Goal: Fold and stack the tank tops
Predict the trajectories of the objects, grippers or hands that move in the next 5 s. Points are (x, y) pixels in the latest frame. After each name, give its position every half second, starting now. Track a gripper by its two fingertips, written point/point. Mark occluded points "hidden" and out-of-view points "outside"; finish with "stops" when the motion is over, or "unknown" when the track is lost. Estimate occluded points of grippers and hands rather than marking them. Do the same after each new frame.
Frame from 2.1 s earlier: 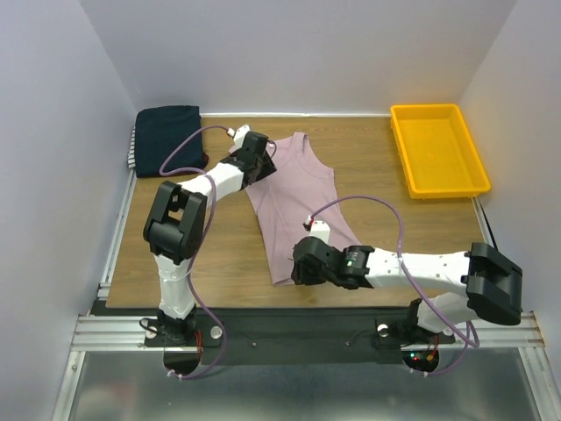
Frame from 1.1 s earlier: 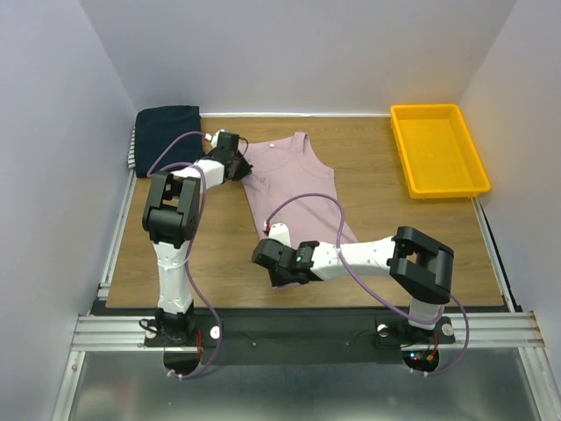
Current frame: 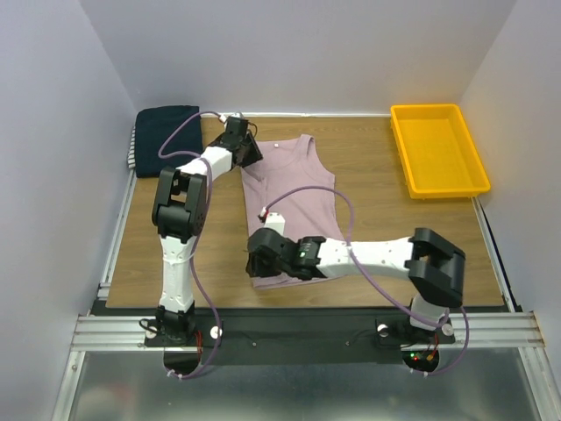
robot's left gripper: (256, 161)/(263, 157) (255, 144)/(263, 139) (300, 199)/(306, 198) (337, 241)/(345, 242) (321, 251)/(322, 251) (315, 260)/(315, 260) (317, 269)/(317, 269) (353, 271)/(368, 275) (348, 279)/(365, 281) (351, 278)/(367, 280) (356, 278)/(363, 279)
robot's right gripper: (247, 267)/(258, 266) (304, 207)/(313, 209) (340, 172)/(347, 175) (334, 182)/(343, 185) (332, 180)/(341, 183) (331, 182)/(336, 183) (344, 190)/(344, 190) stops

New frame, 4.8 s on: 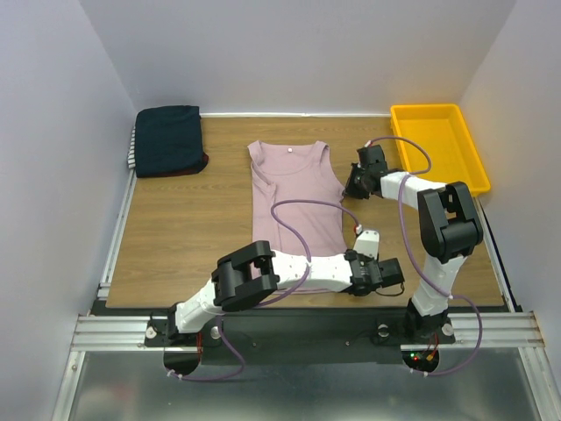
pink tank top: (299, 218) (299, 218) (299, 218) (299, 218) (298, 218) (292, 218) (288, 218) stops
robot's left gripper: (352, 278)/(365, 280) (357, 279)/(360, 279) (355, 279)/(363, 280) (360, 279)/(360, 279) (352, 275)/(352, 275) (327, 281)/(327, 281) (308, 285)/(308, 285) (297, 287)/(297, 287) (291, 288)/(291, 288) (286, 282)/(295, 281) (257, 225)/(260, 222)
robot's right gripper: (342, 194)/(343, 194) (342, 194)/(343, 194) (342, 193)/(342, 193) (342, 194)/(342, 194) (340, 188)/(341, 188) (323, 173)/(323, 174) (303, 177)/(303, 177) (295, 177)/(295, 177) (293, 180)/(293, 180) (283, 170)/(296, 174) (284, 167)/(294, 170)

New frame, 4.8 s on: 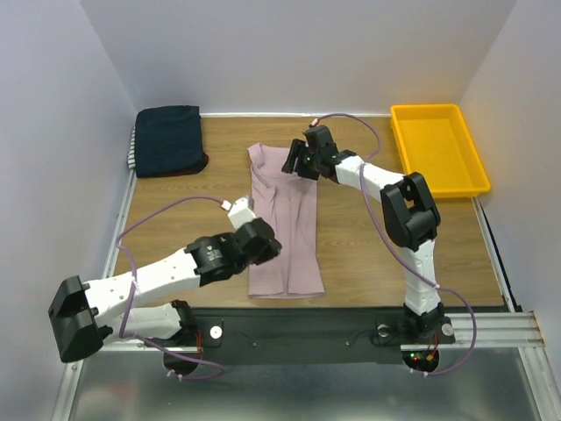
robot's left gripper: (275, 248)/(281, 245) (259, 218)/(262, 216) (274, 257)/(282, 255) (281, 276)/(286, 275) (280, 282)/(290, 281) (277, 284)/(286, 283) (280, 284)/(280, 284) (280, 282)/(280, 282) (275, 285)/(283, 284) stops
robot's right gripper: (282, 169)/(298, 173) (269, 178)/(278, 180) (269, 185)/(280, 186) (272, 183)/(274, 183) (273, 184)/(273, 184) (273, 185)/(273, 185) (273, 185)/(273, 185) (275, 185)/(275, 185) (280, 184)/(280, 184) stops

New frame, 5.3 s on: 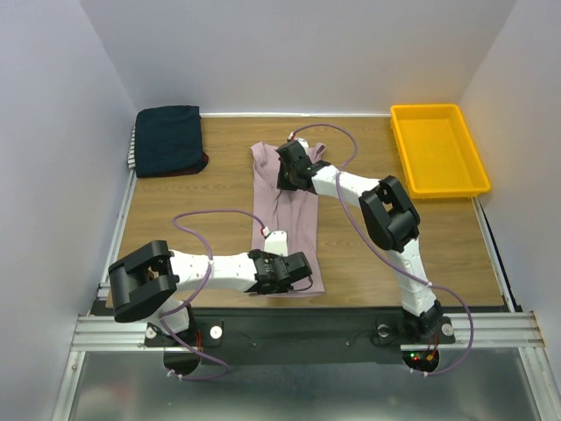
robot's left gripper: (279, 284)/(282, 284) (278, 283)/(278, 283) (280, 281)/(280, 281) (281, 283)/(281, 283) (280, 284)/(280, 284) (283, 286)/(283, 286) (283, 286)/(290, 286) (246, 266)/(264, 257) (248, 290)/(264, 283) (253, 293)/(265, 288) (263, 296)/(263, 296)
robot's right gripper: (280, 184)/(280, 184) (280, 184)/(280, 184) (280, 183)/(280, 183) (278, 184)/(281, 184) (281, 183)/(281, 183) (284, 176)/(284, 176) (281, 181)/(293, 182) (299, 195)/(318, 198) (319, 274)/(335, 276) (312, 290)/(327, 293) (320, 289)/(321, 289)

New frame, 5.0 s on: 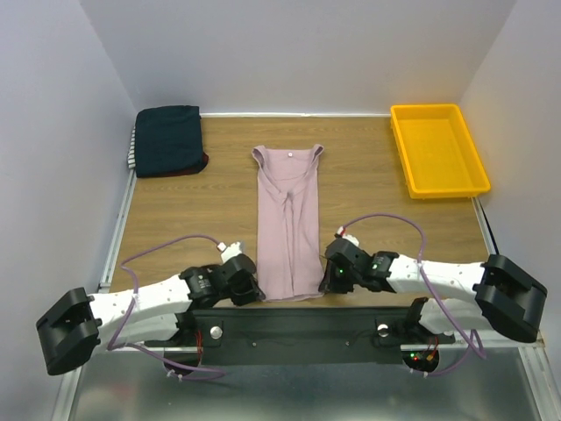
pink tank top: (288, 223) (288, 232) (286, 216) (286, 205) (285, 199) (285, 193) (286, 189) (287, 187) (286, 186) (285, 184) (287, 190)
robot's left gripper: (263, 296)/(263, 296) (270, 303)/(270, 303) (262, 250)/(262, 250) (262, 210)/(262, 210) (261, 201)/(261, 201) (265, 183)/(265, 183) (254, 183)/(268, 174) (262, 173)/(267, 170) (272, 216)/(273, 215) (269, 218)/(271, 217) (269, 192)/(274, 190)
robot's right gripper: (320, 289)/(321, 289) (320, 296)/(321, 296) (309, 246)/(309, 246) (307, 210)/(308, 210) (309, 199)/(309, 199) (307, 186)/(308, 186) (306, 184)/(324, 189) (301, 175)/(313, 177) (292, 183)/(295, 183) (292, 173)/(302, 175) (292, 194)/(300, 194)

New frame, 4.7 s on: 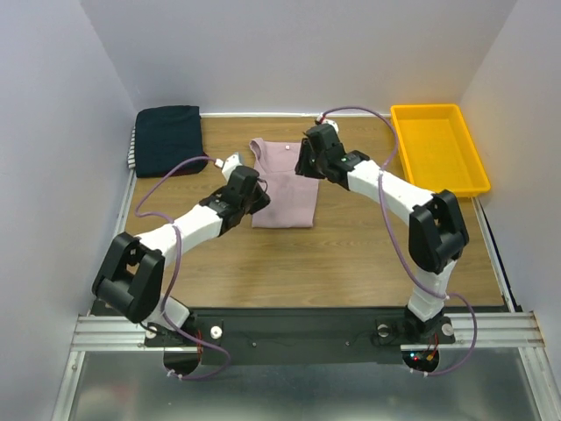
pink tank top: (285, 184) (288, 194) (290, 213) (291, 234) stops
robot's left gripper: (263, 200)/(268, 197) (269, 205)/(272, 204) (273, 247)/(276, 246) (267, 260)/(272, 258) (292, 243)/(296, 242) (301, 250)/(304, 249) (306, 248)/(309, 248) (303, 212)/(306, 211) (304, 199)/(305, 198) (312, 190)/(314, 190) (313, 191)/(314, 191)
robot's right gripper: (296, 168)/(306, 170) (292, 206)/(301, 207) (302, 241)/(311, 241) (297, 252)/(309, 253) (331, 186)/(335, 187) (324, 182)/(327, 183) (322, 181)/(323, 182) (320, 182)/(323, 183) (321, 178)/(327, 180) (332, 184)/(333, 184) (328, 188)/(328, 189)

